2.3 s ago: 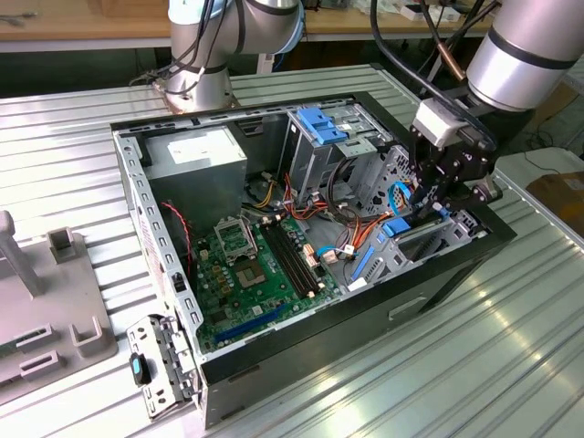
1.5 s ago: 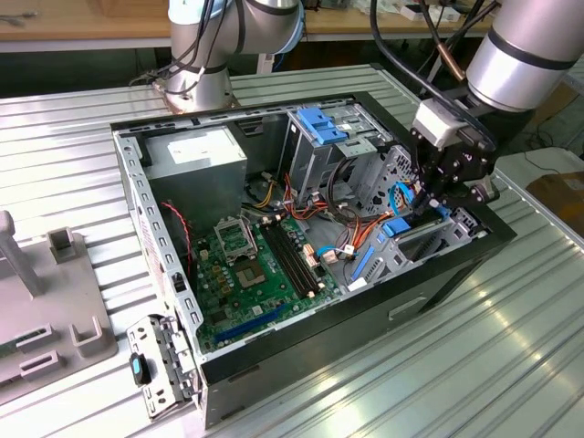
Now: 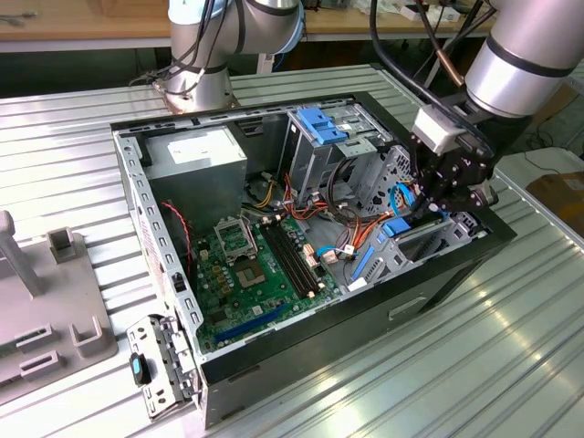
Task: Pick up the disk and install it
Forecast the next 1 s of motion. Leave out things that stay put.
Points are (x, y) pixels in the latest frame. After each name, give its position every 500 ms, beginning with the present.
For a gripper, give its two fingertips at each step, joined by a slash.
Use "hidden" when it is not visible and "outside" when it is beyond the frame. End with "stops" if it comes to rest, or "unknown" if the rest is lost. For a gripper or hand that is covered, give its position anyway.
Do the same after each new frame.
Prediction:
gripper: (422, 209)/(425, 213) (421, 202)/(431, 213) (435, 182)/(445, 193)

